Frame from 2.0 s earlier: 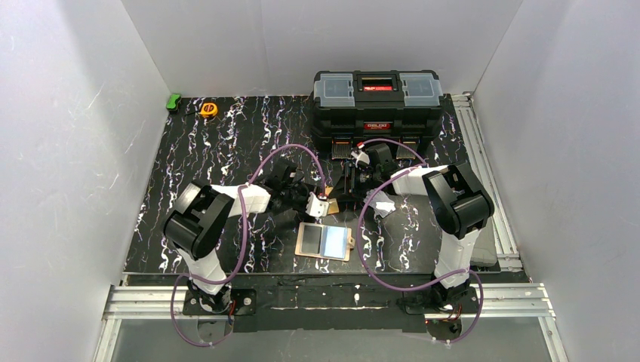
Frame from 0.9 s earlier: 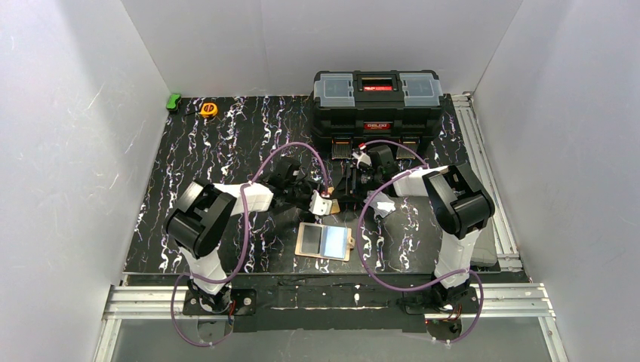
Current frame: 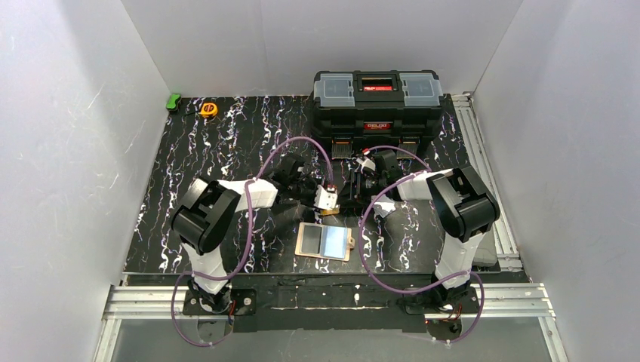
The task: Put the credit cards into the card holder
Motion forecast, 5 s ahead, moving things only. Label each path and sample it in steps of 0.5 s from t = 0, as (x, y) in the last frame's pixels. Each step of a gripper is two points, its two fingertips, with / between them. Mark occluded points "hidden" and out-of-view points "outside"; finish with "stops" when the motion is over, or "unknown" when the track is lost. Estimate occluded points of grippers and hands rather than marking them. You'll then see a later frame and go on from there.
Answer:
left gripper: (331, 205)/(332, 196) (324, 201)/(325, 192) (326, 201)/(327, 192) (328, 202)/(329, 193) (329, 201)/(330, 192) (331, 202)/(332, 193) (333, 203)/(334, 194) (333, 203)/(334, 194) (333, 203)/(334, 194) (333, 203)/(334, 194) (323, 188)/(325, 179)

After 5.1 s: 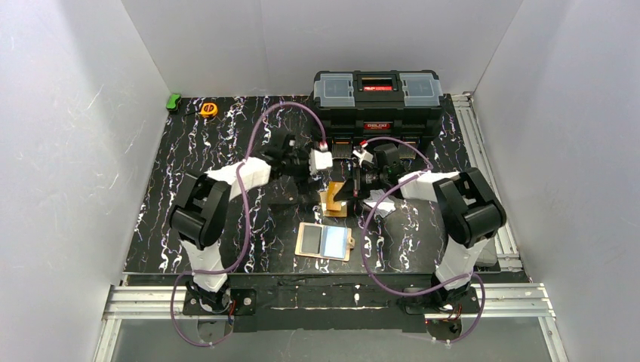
orange credit card: (336, 197) (332, 190) (328, 183) (325, 175) (331, 166) (338, 159) (336, 170) (333, 181) (347, 221) (355, 243) (357, 247)
left gripper: (320, 183)/(322, 175) (320, 179)/(322, 172) (319, 174)/(322, 169) (319, 170)/(322, 166) (318, 170)/(321, 166) (316, 171)/(319, 168) (316, 175)/(319, 172) (316, 178)/(320, 175) (300, 220)/(304, 214) (301, 236)/(305, 229) (304, 239)/(308, 232)
right gripper: (334, 197)/(338, 201) (332, 193)/(335, 197) (329, 189)/(332, 193) (327, 186)/(329, 189) (334, 176)/(336, 179) (342, 167)/(344, 170) (340, 177)/(342, 180) (338, 187)/(340, 190) (351, 224)/(354, 226) (359, 245)/(362, 247) (360, 249)/(363, 251)

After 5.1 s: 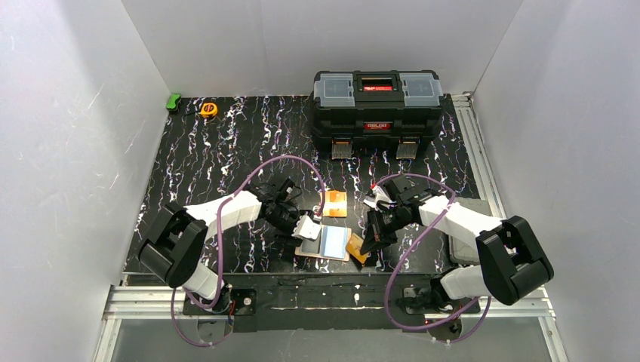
orange credit card: (357, 247) (356, 247) (355, 245) (354, 243) (350, 240) (341, 236) (335, 236) (334, 237) (337, 238) (341, 239) (343, 238)
right gripper: (360, 249)/(363, 251) (359, 248)/(362, 250) (358, 247)/(361, 249) (356, 245)/(359, 247) (351, 242)/(354, 244) (343, 238)/(346, 240) (338, 237)/(341, 240) (338, 238)/(340, 240) (341, 239)/(344, 241) (345, 240)/(348, 242) (347, 240)/(350, 242)

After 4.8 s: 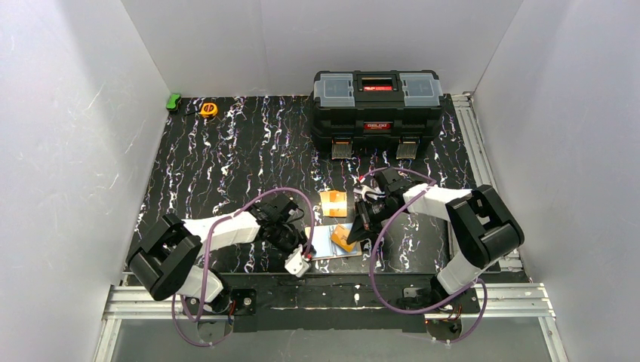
open tan card holder with clear sleeves: (333, 241) (334, 241) (336, 241) (338, 239) (340, 240) (342, 241) stops
left gripper: (307, 253)/(312, 246) (306, 249)/(311, 240) (310, 251)/(315, 241) (313, 253)/(317, 244) (314, 253)/(318, 244) (316, 252)/(319, 243) (315, 251)/(319, 242) (317, 250)/(320, 241) (320, 249)/(324, 240) (319, 250)/(323, 241) (316, 252)/(320, 243)

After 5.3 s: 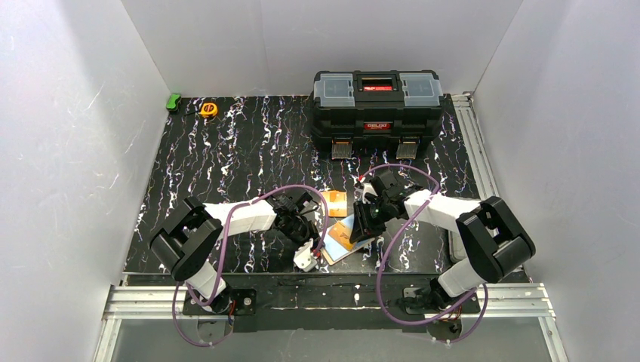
orange credit card: (343, 236) (343, 236) (342, 236) (342, 236) (342, 237) (342, 238) (341, 239) (338, 242) (336, 244) (334, 246) (331, 248)
right gripper: (350, 241)/(358, 240) (350, 242)/(358, 241) (349, 243)/(357, 242) (348, 242)/(356, 240) (345, 236)/(355, 235) (341, 231)/(353, 230) (339, 231)/(351, 229) (335, 237)/(348, 234) (332, 241)/(345, 237) (332, 240)/(345, 236) (337, 238)/(350, 234)

